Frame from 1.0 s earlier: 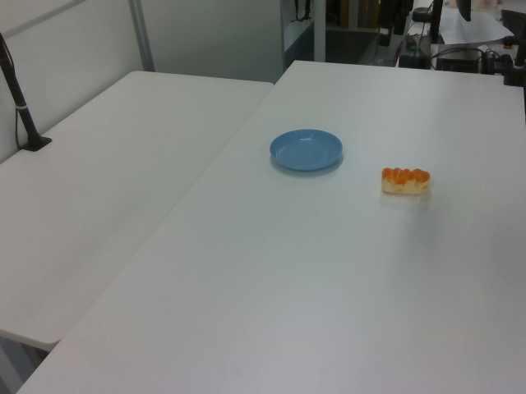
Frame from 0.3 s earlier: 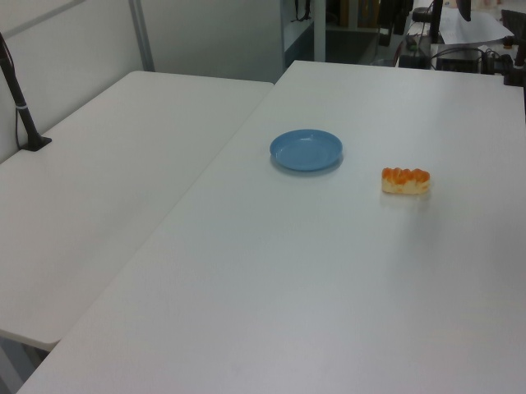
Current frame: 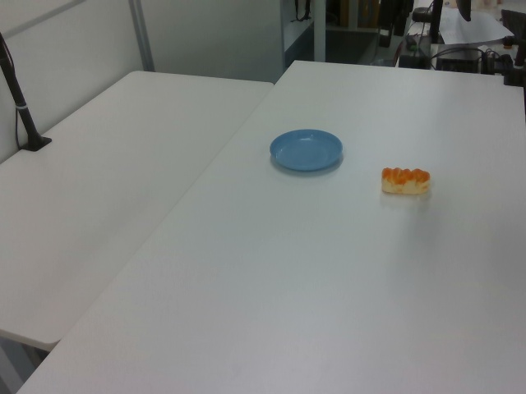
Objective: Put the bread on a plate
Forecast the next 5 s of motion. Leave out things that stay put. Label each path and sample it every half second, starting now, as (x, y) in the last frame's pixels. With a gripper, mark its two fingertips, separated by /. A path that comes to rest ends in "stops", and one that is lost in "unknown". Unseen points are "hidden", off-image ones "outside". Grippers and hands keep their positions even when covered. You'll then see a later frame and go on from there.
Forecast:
golden bread roll: (405, 181) (405, 181) (405, 181) (405, 181) (405, 181) (405, 181) (397, 172) (368, 148) (330, 136) (315, 137) (312, 130)
blue plate: (306, 150) (306, 150) (306, 150) (306, 150) (306, 150) (306, 150) (306, 150) (306, 150) (303, 149) (297, 146) (294, 145)
gripper: (398, 36)/(384, 47) (402, 59)/(395, 71) (394, 101)/(393, 117) (404, 130)/(406, 148) (417, 150)/(422, 169) (407, 170)/(412, 190) (402, 176)/(403, 188) (370, 141)/(368, 151) (333, 141)/(326, 151) (320, 139)/(311, 146) (318, 129)/(309, 135)

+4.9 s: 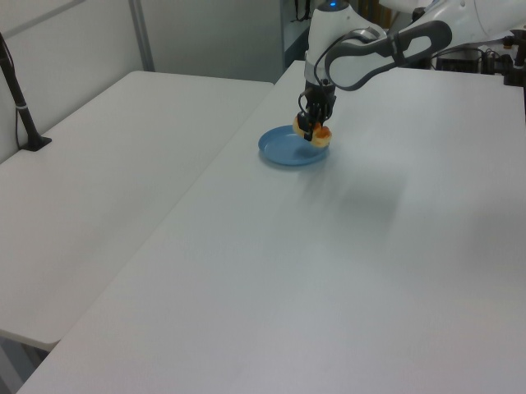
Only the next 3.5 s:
golden bread roll: (312, 131) (309, 126) (298, 134) (288, 142) stops
gripper: (318, 133)/(309, 139) (315, 127)/(305, 133) (305, 132)/(293, 135) (311, 127)/(287, 135) (321, 100)/(298, 109) (378, 32)/(366, 44) (428, 1)/(418, 11) (415, 18)/(400, 28)

